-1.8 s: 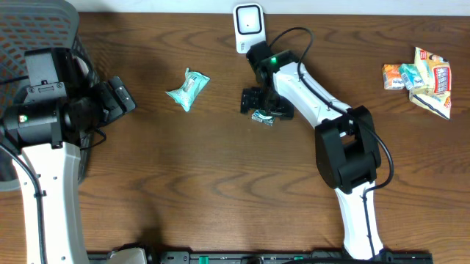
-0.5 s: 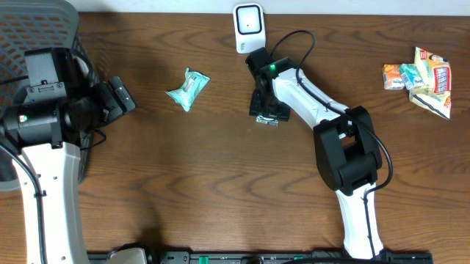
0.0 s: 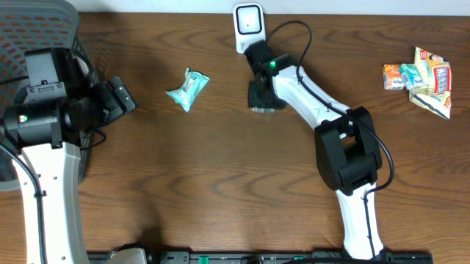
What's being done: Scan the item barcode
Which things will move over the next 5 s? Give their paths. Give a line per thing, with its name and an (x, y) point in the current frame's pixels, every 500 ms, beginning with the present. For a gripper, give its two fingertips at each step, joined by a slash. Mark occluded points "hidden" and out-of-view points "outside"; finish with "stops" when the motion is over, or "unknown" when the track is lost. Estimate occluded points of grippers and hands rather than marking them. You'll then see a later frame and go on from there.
small dark green box with round label: (264, 101) hidden hidden hidden hidden hidden hidden hidden (369, 31) stops
robot's right gripper: (255, 102)/(271, 103) (240, 45)/(258, 43) (240, 2)/outside (243, 8)/(263, 7) (244, 8)/(263, 7) outside (385, 30)/(407, 35) (395, 38)/(421, 47) (351, 42)/(383, 51) (279, 37)/(303, 40) (195, 59)/(217, 56)

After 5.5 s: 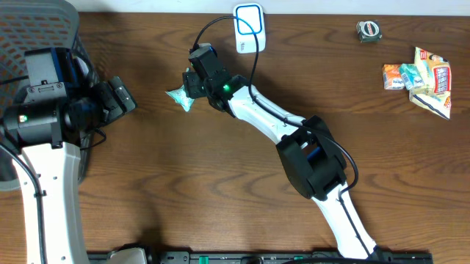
teal wipes packet: (189, 89) (203, 95) (221, 100) (245, 104) (245, 104) (245, 104) (245, 102) (245, 99) (252, 103) (267, 112) (267, 107)
robot's right gripper: (185, 80)/(205, 77) (190, 88)/(209, 85) (228, 97)/(245, 94) (252, 96)/(277, 89) (221, 95)/(247, 87) (232, 107)/(255, 97) (245, 105)/(250, 103) (244, 101)/(245, 101) (249, 108)/(250, 109) (278, 108)/(286, 113) (274, 101)/(290, 105)

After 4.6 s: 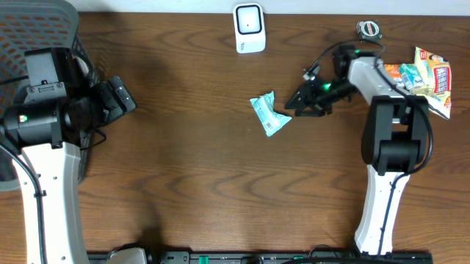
teal wipes packet: (269, 114) (266, 104) (263, 95) (261, 80) (261, 58) (261, 37) (255, 32) (255, 43) (265, 63) (276, 83) (279, 97)
robot's right gripper: (287, 106)/(296, 112) (262, 107)/(280, 107) (263, 116)/(263, 116) (262, 49)/(262, 49) (260, 30)/(260, 30) (260, 29)/(260, 29) (250, 34)/(250, 34) (254, 39)/(254, 39) (268, 69)/(268, 69) (293, 85)/(293, 85) (276, 105)/(284, 101)

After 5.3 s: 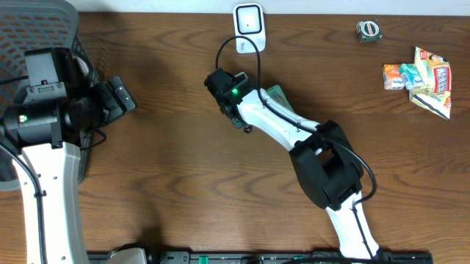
teal wipes packet: (278, 103) (278, 103) (278, 103) (264, 53) hidden hidden hidden hidden (375, 64) hidden hidden
robot's right gripper: (247, 114)/(265, 106) (272, 92)/(289, 88) (277, 104)/(279, 104) (264, 56)/(265, 56) outside (253, 6)/(255, 6) (323, 10)/(325, 9) (380, 49)/(395, 49) (371, 38)/(411, 41) (336, 57)/(383, 55) (319, 104)/(363, 93)

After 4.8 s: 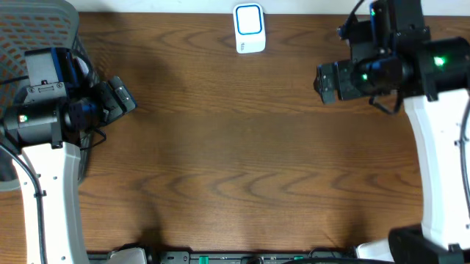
robot's right gripper: (315, 87)/(358, 79) (323, 143)/(365, 131) (327, 185)/(368, 178) (326, 181)/(367, 175) (312, 147)/(351, 137) (312, 151)/(350, 134) (311, 155)/(348, 138) (313, 160)/(353, 142) (312, 158)/(351, 141) (320, 157)/(359, 145) (323, 156)/(362, 145)

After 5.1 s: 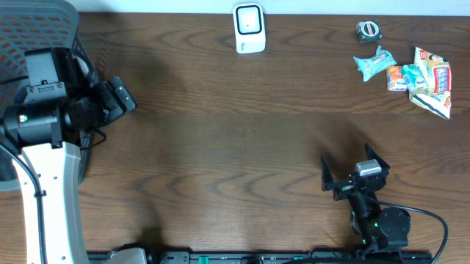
robot's left gripper: (93, 117)/(129, 96) (93, 117)/(129, 96) (93, 117)/(129, 96) (93, 117)/(129, 96) (102, 141)/(138, 122) (121, 153)/(160, 147) (126, 174)/(165, 172) (130, 160)/(168, 161) (133, 150)/(171, 153) (126, 143)/(165, 146) (125, 150)/(162, 149)

